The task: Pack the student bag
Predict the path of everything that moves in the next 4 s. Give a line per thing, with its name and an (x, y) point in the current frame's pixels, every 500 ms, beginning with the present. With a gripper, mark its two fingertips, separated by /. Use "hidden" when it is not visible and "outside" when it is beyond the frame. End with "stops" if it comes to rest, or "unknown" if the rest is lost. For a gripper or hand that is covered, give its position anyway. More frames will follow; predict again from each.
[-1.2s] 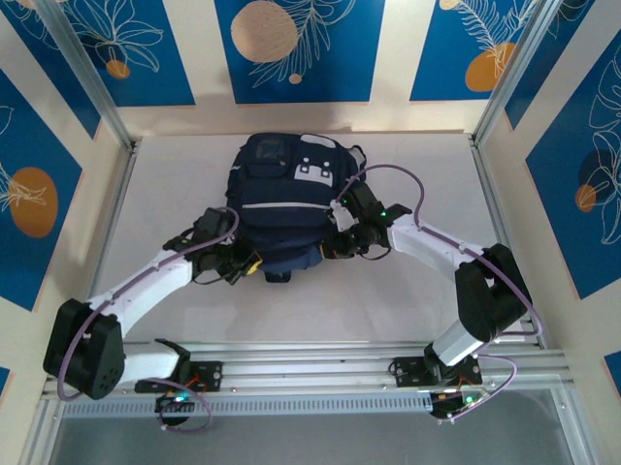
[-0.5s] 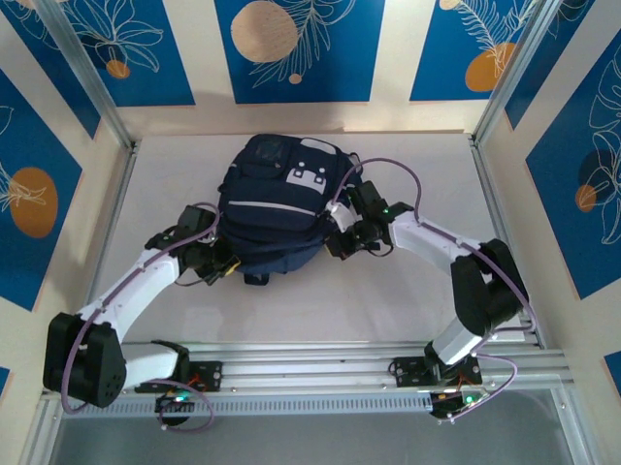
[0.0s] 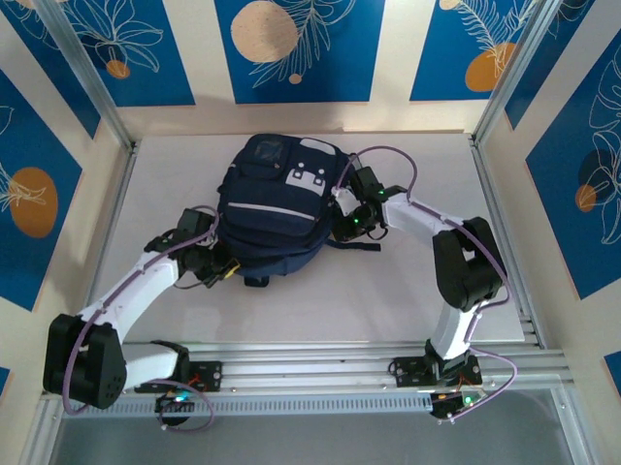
navy backpack: (279, 202) (280, 203) (288, 206) (295, 208) stops
robot's left gripper: (234, 268)/(234, 268) (242, 270)/(242, 270) (290, 283)/(294, 282) (272, 259)/(305, 265) (184, 225)/(220, 225) (174, 227)/(207, 224) (186, 222)/(219, 224) stops
robot's right gripper: (337, 233)/(340, 232) (335, 225)/(354, 218) (364, 209)/(388, 203) (360, 208)/(395, 197) (370, 222)/(404, 210) (414, 224)/(446, 230) (390, 214)/(420, 213) stops

